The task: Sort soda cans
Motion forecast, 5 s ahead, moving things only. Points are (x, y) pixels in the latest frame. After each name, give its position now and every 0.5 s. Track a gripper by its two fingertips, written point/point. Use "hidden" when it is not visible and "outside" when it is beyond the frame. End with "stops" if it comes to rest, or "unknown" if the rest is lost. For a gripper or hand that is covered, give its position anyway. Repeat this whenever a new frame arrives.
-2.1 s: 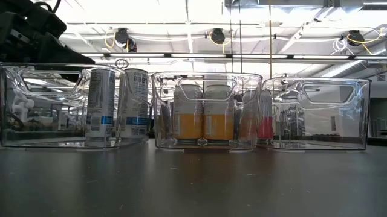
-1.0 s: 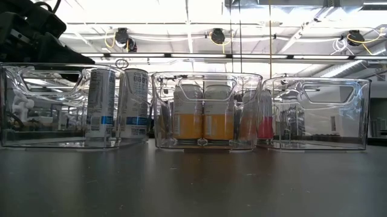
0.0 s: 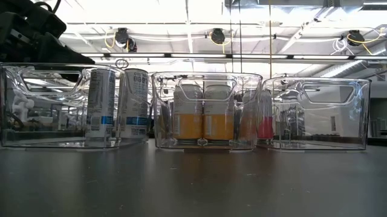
pink and white soda can: hidden hidden hidden hidden (376, 24) (336, 57) (296, 90) (284, 107) (284, 114) stops
robot's right gripper: outside outside outside outside outside (297, 17)/(295, 28) (282, 73)/(282, 77) (278, 95)/(280, 96) (274, 102)/(277, 104) (274, 102)/(278, 104) (277, 100)/(281, 102)

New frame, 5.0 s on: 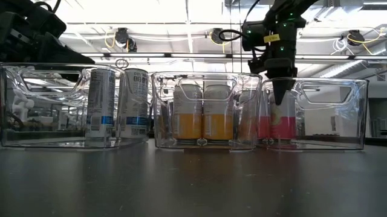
robot's right gripper: (277, 100)/(281, 102) (272, 91)/(276, 94) (279, 77)/(281, 83) (300, 40)/(306, 52) (302, 49)/(295, 67) (288, 59)/(278, 78) (294, 70)/(282, 85) (309, 59)/(293, 77) (316, 35)/(298, 56) stops

